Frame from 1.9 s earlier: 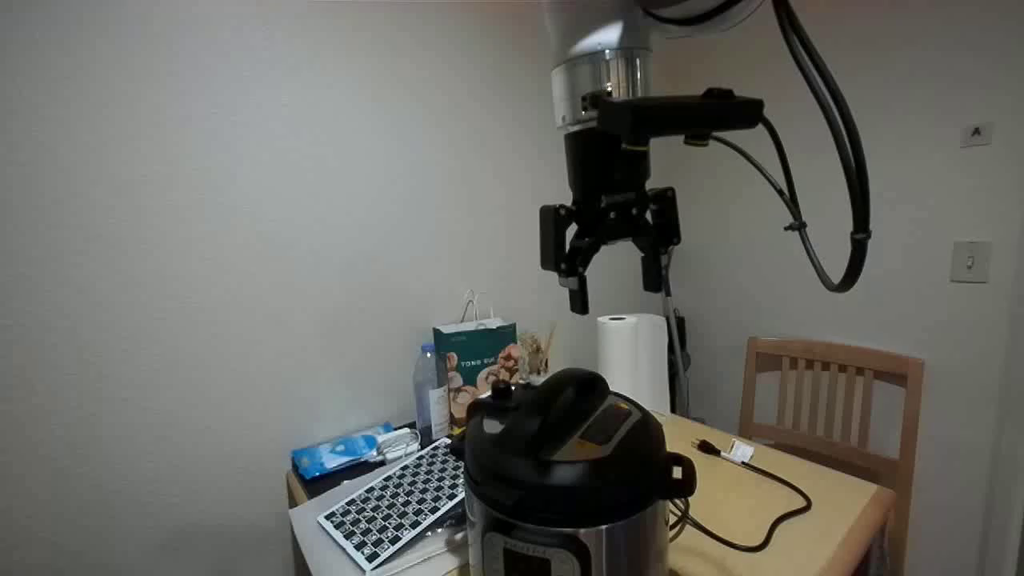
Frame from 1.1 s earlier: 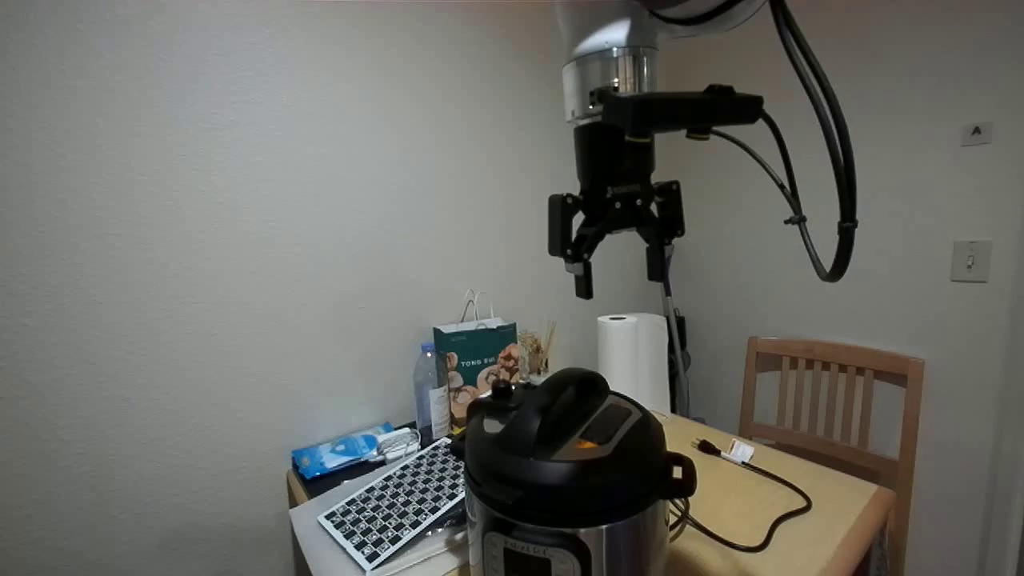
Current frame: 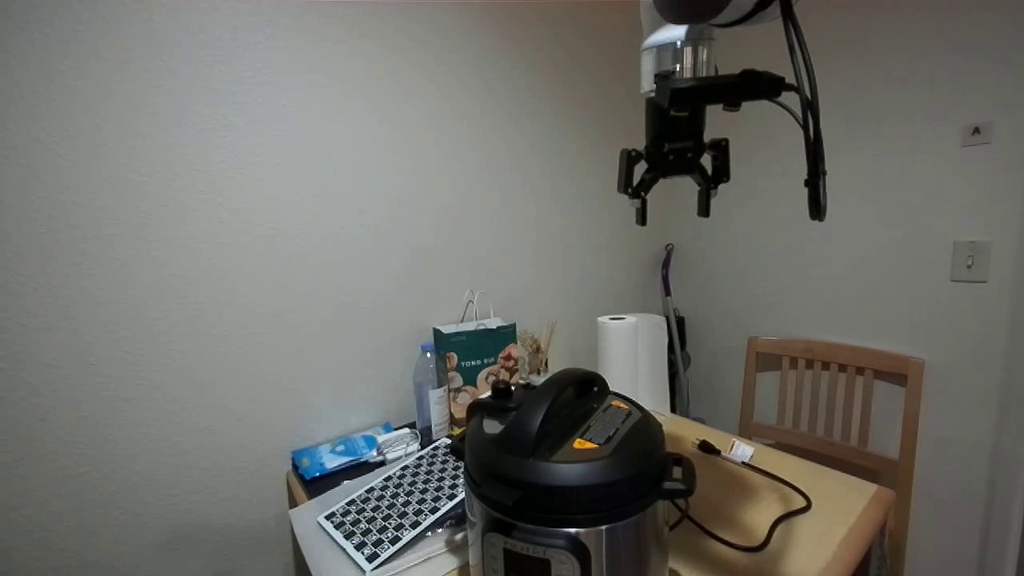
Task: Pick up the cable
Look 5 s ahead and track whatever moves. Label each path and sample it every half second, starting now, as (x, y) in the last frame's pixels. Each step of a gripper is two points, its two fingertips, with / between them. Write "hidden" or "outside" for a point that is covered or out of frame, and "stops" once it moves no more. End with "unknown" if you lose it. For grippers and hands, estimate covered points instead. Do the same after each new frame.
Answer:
gripper: (702, 218)/(645, 225) (757, 233)/(701, 243) (756, 242)/(701, 253) (774, 292)/(728, 308) (771, 295)/(727, 311) (776, 329)/(736, 348) (794, 352)/(756, 372) (790, 361)/(754, 382) (793, 397)/(763, 422) (786, 405)/(757, 431) (774, 431)/(749, 460)

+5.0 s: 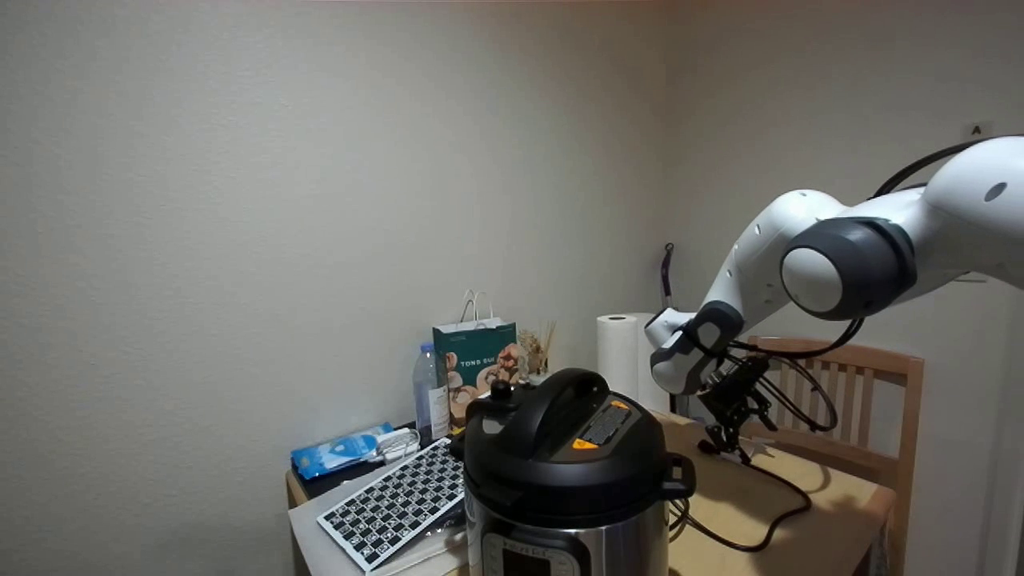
gripper: (774, 431)/(749, 460) (775, 443)/(755, 468) (778, 460)/(770, 472) (783, 462)/(780, 467) (774, 451)/(773, 456) (770, 455)/(770, 460) (760, 463)/(763, 468) (755, 464)/(758, 469) (748, 456)/(752, 460) (745, 449)/(755, 459) (703, 442)/(726, 456)

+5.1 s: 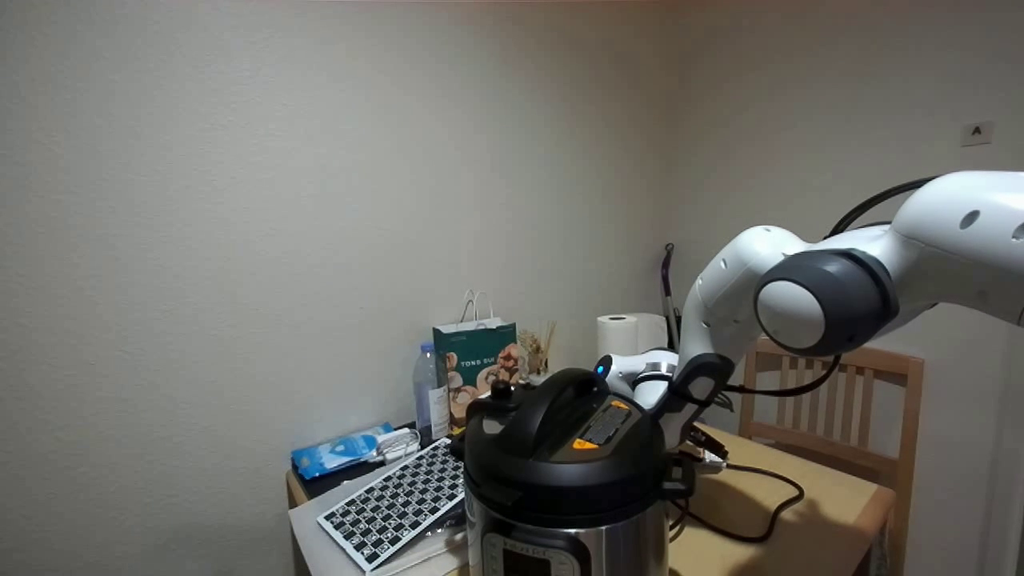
black power cable: (730, 493) (730, 494) (730, 496) (739, 504) (748, 512) (755, 519) (759, 527) stops
gripper: (699, 439)/(724, 455) (710, 450)/(736, 469) (716, 434)/(737, 456) (689, 446)/(717, 462) (704, 451)/(727, 463) (739, 474)/(749, 477) (747, 474)/(751, 475) (725, 449)/(742, 455) (722, 411)/(745, 421) (698, 411)/(722, 425) (676, 374)/(697, 394)

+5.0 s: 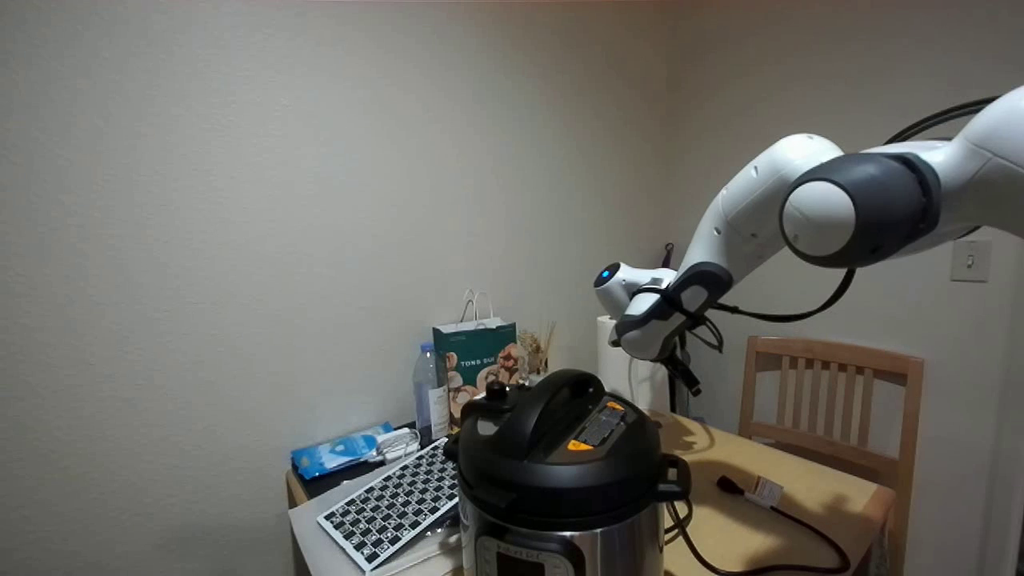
gripper: (676, 374)/(697, 394) (659, 388)/(680, 410) (617, 380)/(635, 406) (614, 377)/(632, 404) (570, 331)/(584, 361) (570, 326)/(585, 357) (570, 312)/(585, 345) (581, 309)/(596, 342) (596, 316)/(610, 350) (629, 314)/(640, 351) (627, 317)/(638, 353)

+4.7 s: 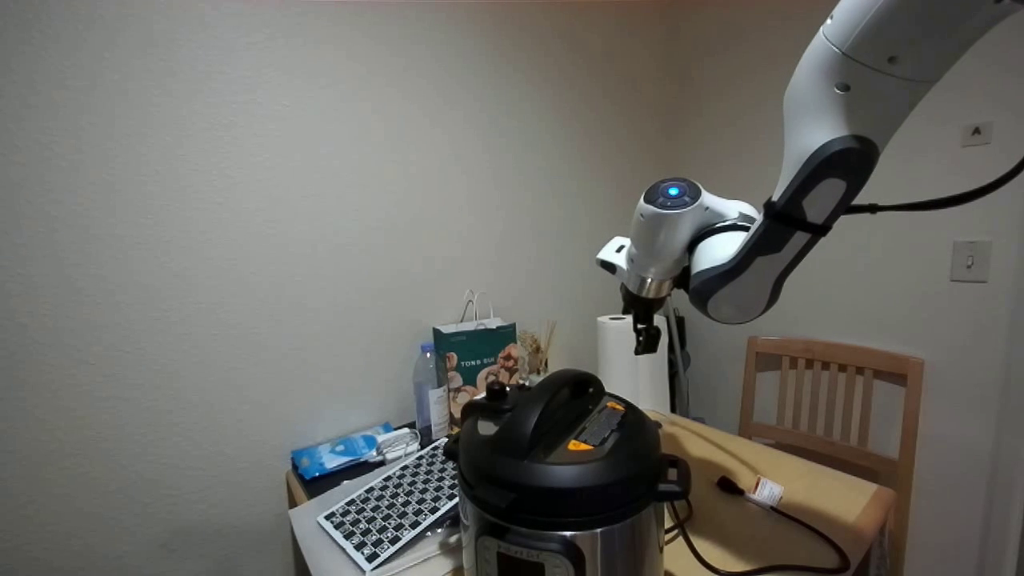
gripper: (628, 316)/(639, 352) (638, 323)/(646, 360) (708, 305)/(705, 346) (711, 305)/(707, 346) (741, 312)/(728, 354) (780, 313)/(759, 355) (797, 324)/(773, 366) (871, 366)/(838, 407) (854, 371)/(826, 412) (832, 367)/(803, 406) (828, 395)/(799, 433)

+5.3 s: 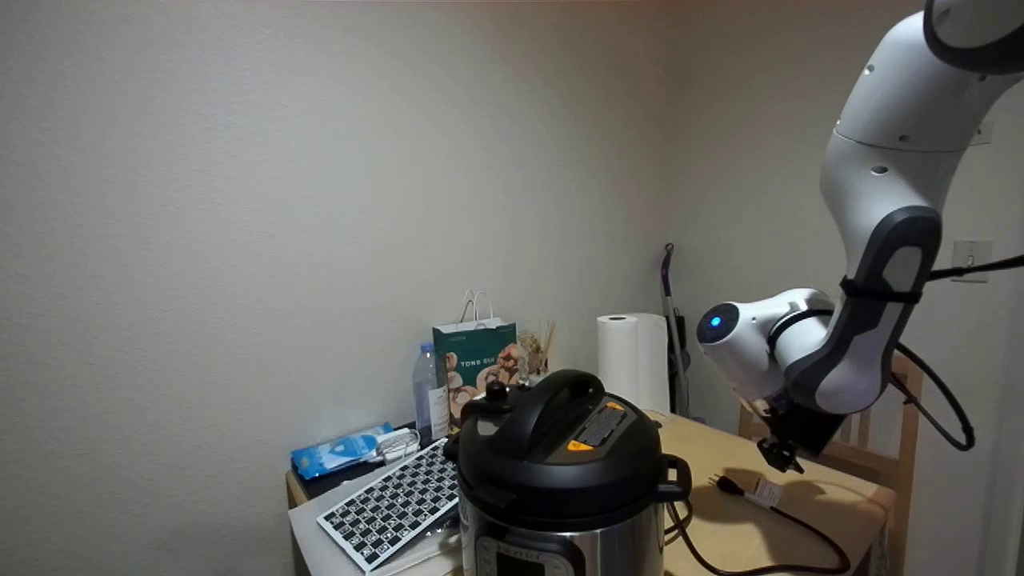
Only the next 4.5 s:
gripper: (826, 429)/(798, 467) (810, 442)/(789, 483) (793, 455)/(783, 498) (774, 481)/(769, 527) (776, 493)/(770, 527) (781, 507)/(779, 520) (807, 497)/(807, 500) (804, 487)/(800, 505) (796, 494)/(786, 523) (793, 506)/(784, 528)

